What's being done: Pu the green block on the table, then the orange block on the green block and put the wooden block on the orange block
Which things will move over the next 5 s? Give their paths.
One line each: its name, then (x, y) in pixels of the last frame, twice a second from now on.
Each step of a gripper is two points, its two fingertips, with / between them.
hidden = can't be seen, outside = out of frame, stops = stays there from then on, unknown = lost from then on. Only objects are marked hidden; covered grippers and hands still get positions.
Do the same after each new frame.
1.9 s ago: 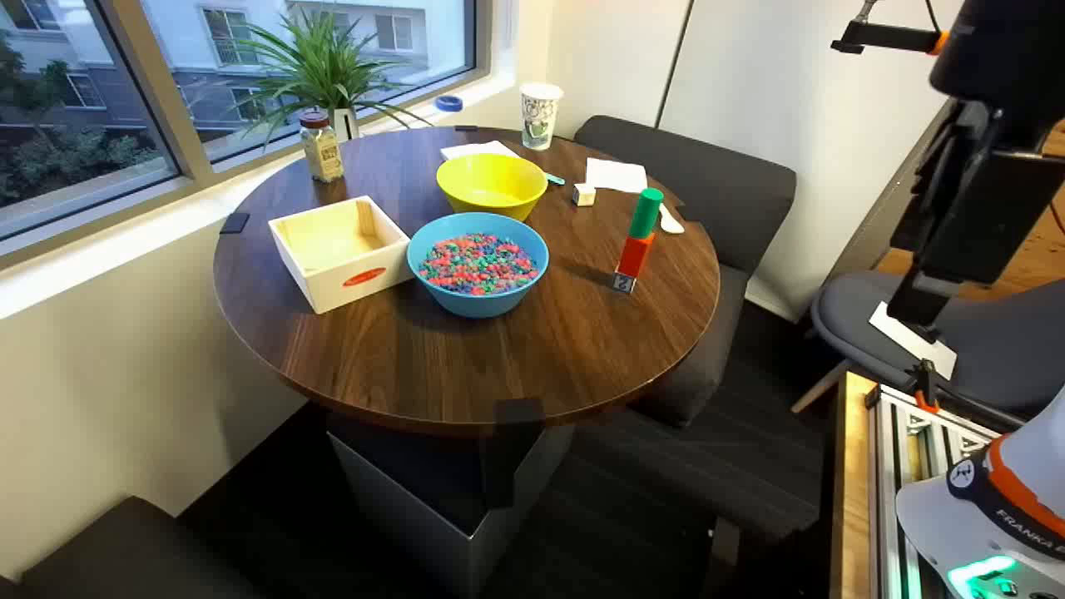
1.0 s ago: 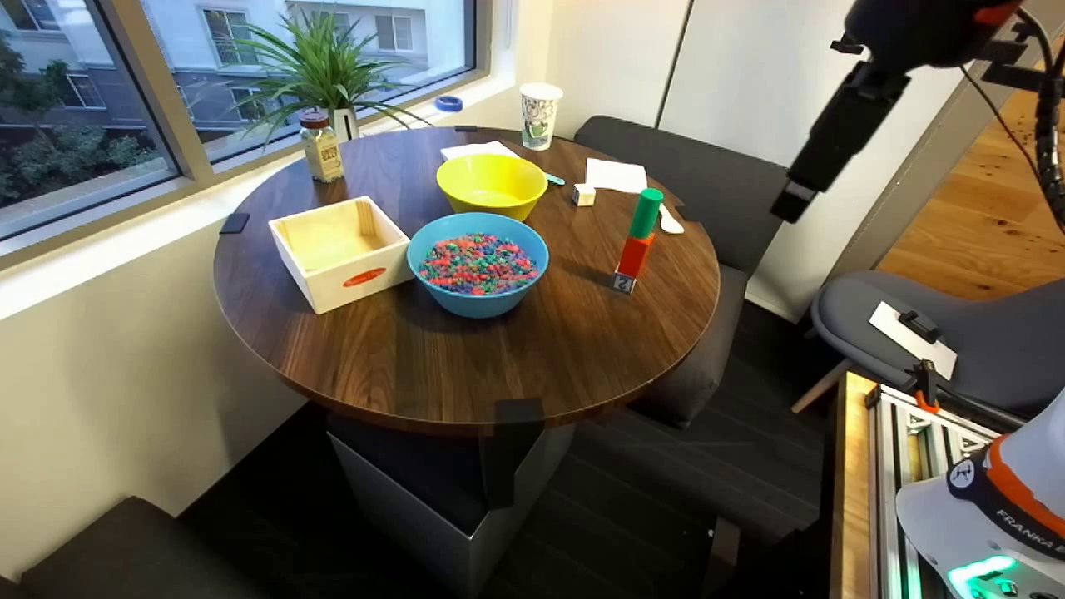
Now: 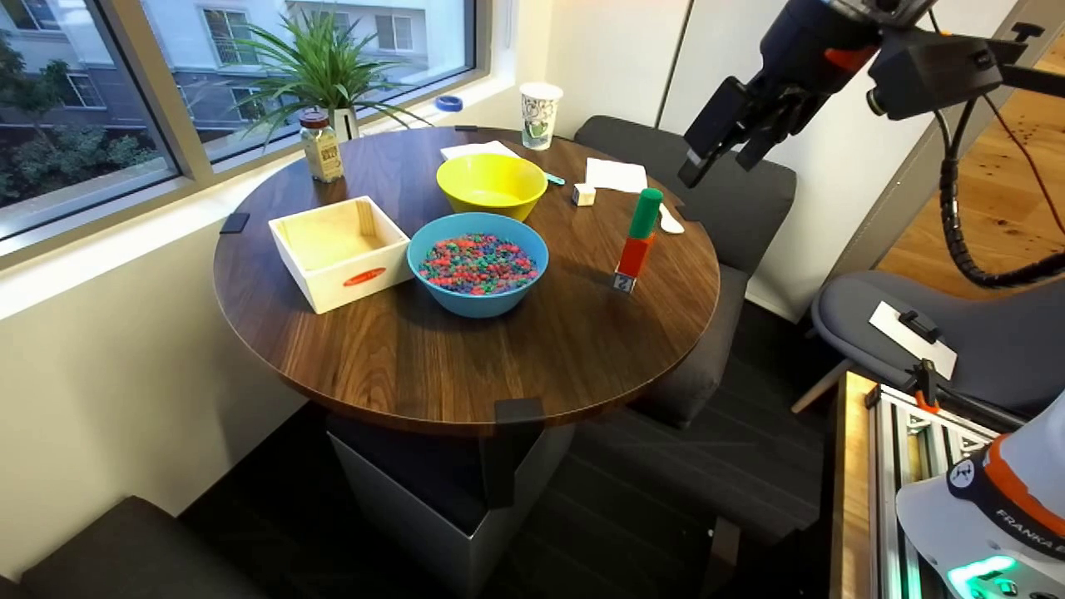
green cylinder block: (646, 213) (646, 213) (646, 213) (646, 213) (646, 213) (646, 213) (645, 211) (643, 193) (657, 170) (643, 186) (629, 203)
gripper: (740, 164)/(687, 181) (727, 168)/(674, 181) (714, 180)/(661, 191) (702, 184)/(647, 193) (692, 188)/(638, 197) (675, 195)/(634, 202) (659, 201)/(640, 204) (656, 175)/(637, 177) (671, 159)/(651, 159) (671, 171)/(652, 171) (638, 194)/(620, 194)

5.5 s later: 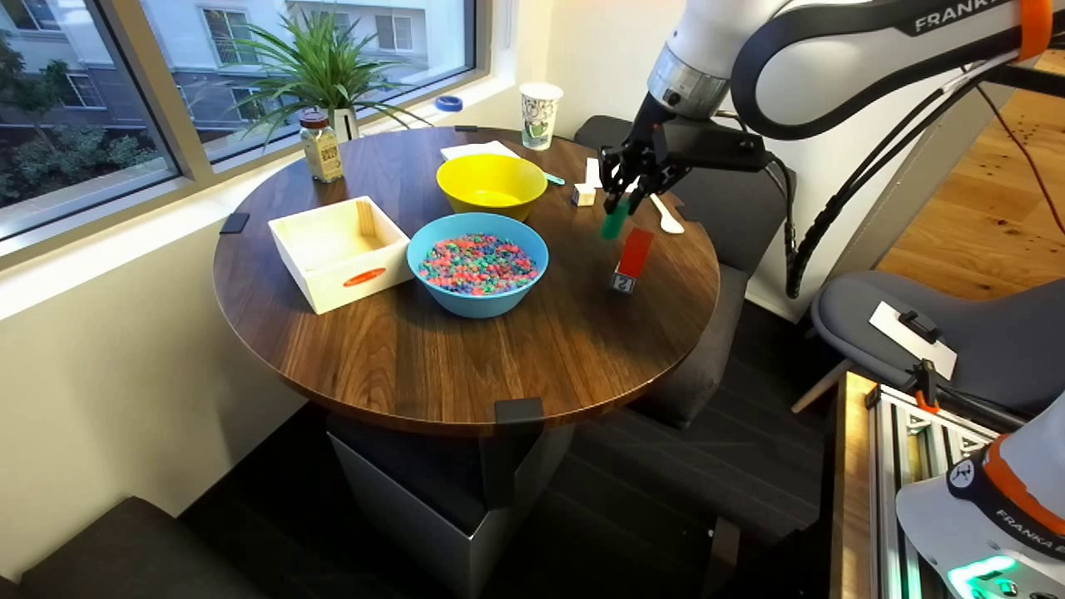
green cylinder block: (616, 218) (611, 230) (607, 240) stops
gripper: (627, 211)/(609, 210) (623, 224)/(605, 224) (619, 230)/(602, 231) (619, 232)/(602, 233) (633, 225)/(591, 230) (637, 212)/(588, 218) (654, 206)/(607, 218) (662, 212)/(623, 227) (671, 222)/(638, 243) (669, 232)/(643, 254) (664, 232)/(641, 255)

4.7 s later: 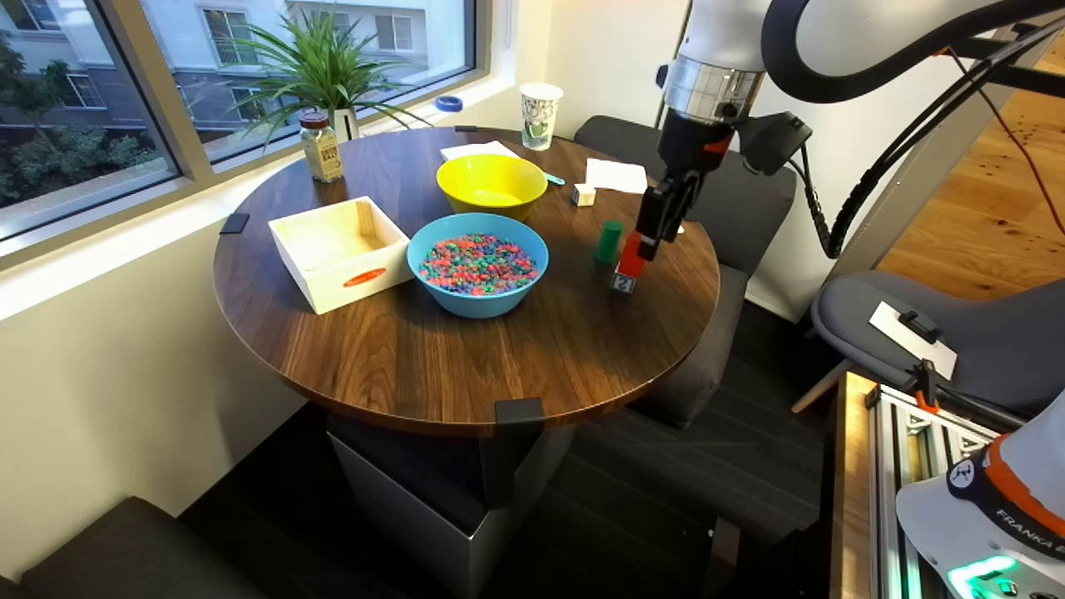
orange block: (634, 253) (634, 253) (634, 253) (632, 249) (631, 232) (629, 218) (624, 213) (618, 209) stops
gripper: (665, 239)/(646, 257) (661, 227)/(635, 252) (643, 241)/(630, 257) (639, 245)/(632, 255) (638, 229)/(629, 238) (638, 209)/(626, 216) (633, 203)/(618, 209) (626, 203)/(610, 208) (624, 202)/(608, 206) (625, 201)/(608, 205) (636, 197)/(595, 208)

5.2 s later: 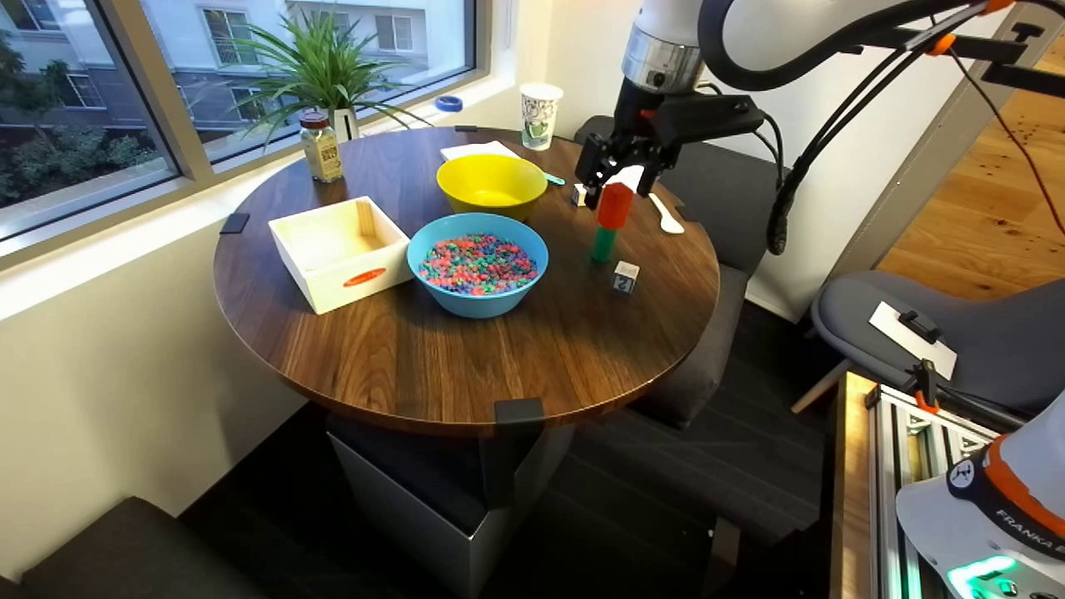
wooden block with blue letter: (626, 278) (626, 278) (626, 278) (626, 278) (626, 278) (626, 278) (625, 278) (620, 278) (613, 259) (602, 202) (601, 165)
gripper: (640, 194)/(592, 206) (651, 190)/(603, 202) (673, 201)/(630, 215) (684, 230)/(655, 252) (667, 248)/(643, 274) (650, 254)/(626, 281) (635, 267)/(617, 290) (628, 279)/(620, 290) (621, 263)/(613, 273) (611, 203)/(601, 211) (609, 167)/(597, 173)

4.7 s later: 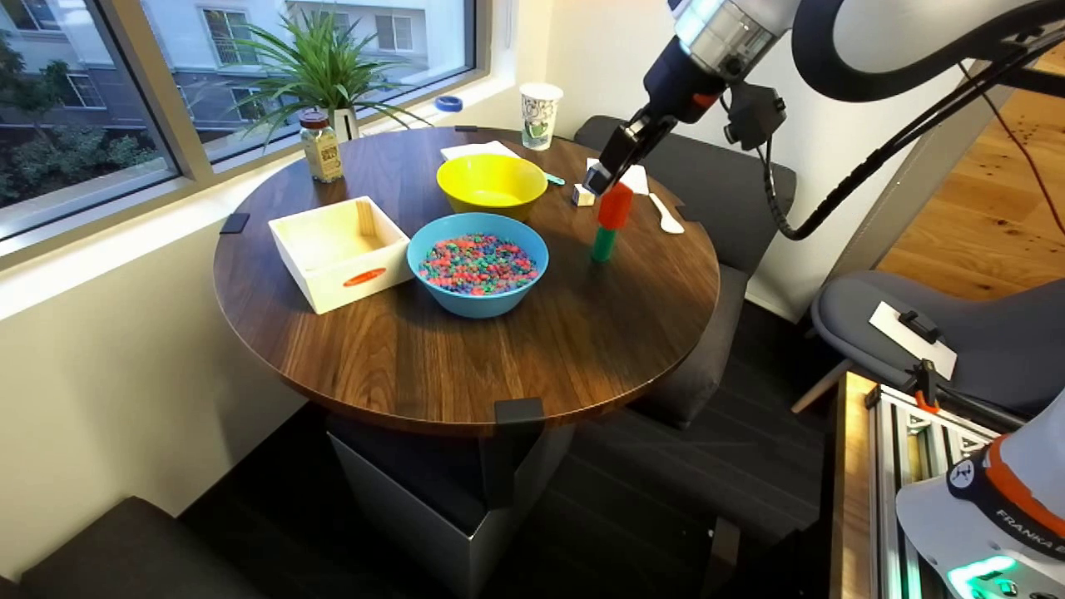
wooden block with blue letter: (596, 178) (607, 154) (627, 150) (625, 160) (622, 168) stops
gripper: (607, 182)/(596, 188) (618, 158)/(605, 162) (637, 157)/(622, 161) (636, 169)/(619, 172) (633, 173)/(615, 176) stops

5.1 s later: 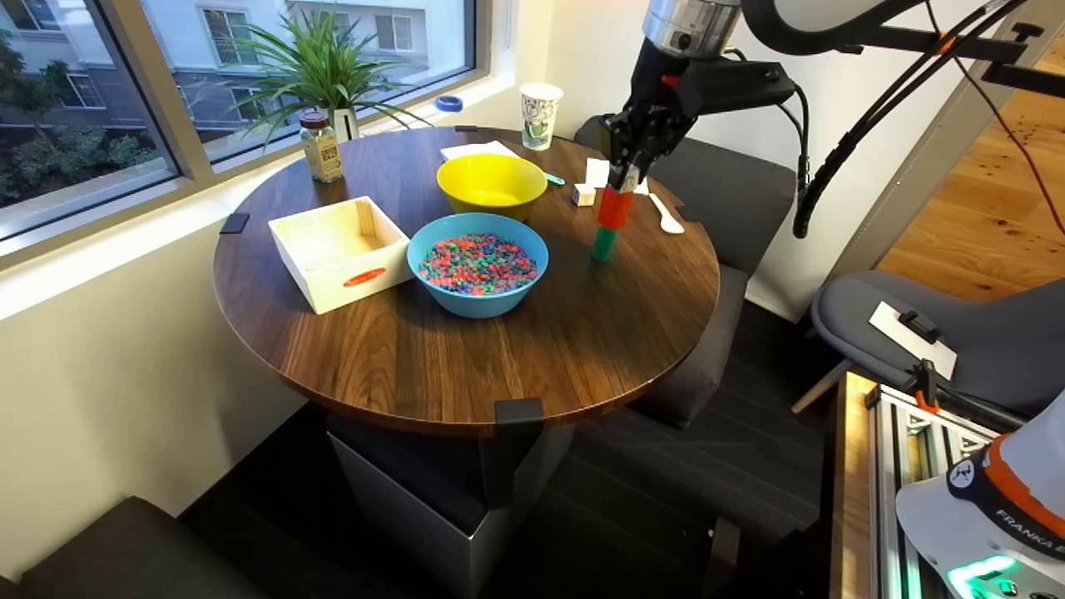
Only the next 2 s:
gripper: (634, 180)/(616, 184) (636, 179)/(616, 184) (650, 169)/(604, 181) (656, 134)/(605, 144) (672, 82)/(619, 89)

